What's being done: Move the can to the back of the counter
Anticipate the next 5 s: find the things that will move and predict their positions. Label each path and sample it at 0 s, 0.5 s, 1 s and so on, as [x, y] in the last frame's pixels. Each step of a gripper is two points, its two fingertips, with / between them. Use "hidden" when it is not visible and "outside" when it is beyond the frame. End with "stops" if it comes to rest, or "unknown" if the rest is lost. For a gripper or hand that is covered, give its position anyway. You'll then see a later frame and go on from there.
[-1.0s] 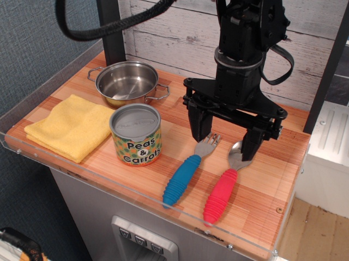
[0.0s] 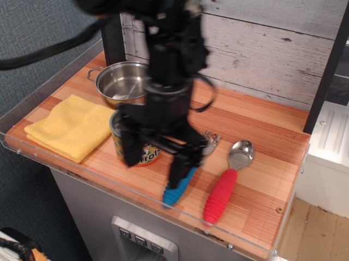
peas and carrots can: [136, 135] [136, 135] [136, 135] [140, 134] [155, 127] [171, 117] [188, 109] [207, 103] [225, 98] [233, 98] [242, 97]
black robot gripper: [132, 164]/[174, 186] [100, 157]/[132, 184] [83, 148]/[109, 175] [99, 136]/[120, 161] [119, 127]/[139, 151] [137, 114]/[157, 136] [154, 107]/[175, 127] [173, 97]/[196, 118] [193, 93]/[216, 114] [196, 89]/[222, 109] [199, 85]/[227, 104]

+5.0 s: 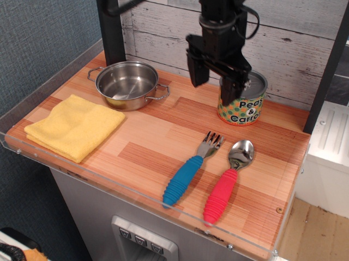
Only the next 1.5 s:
black robot gripper: [199, 85]/[227, 104] [157, 69]/[192, 84] [115, 56]/[152, 65] [91, 52]/[127, 58]

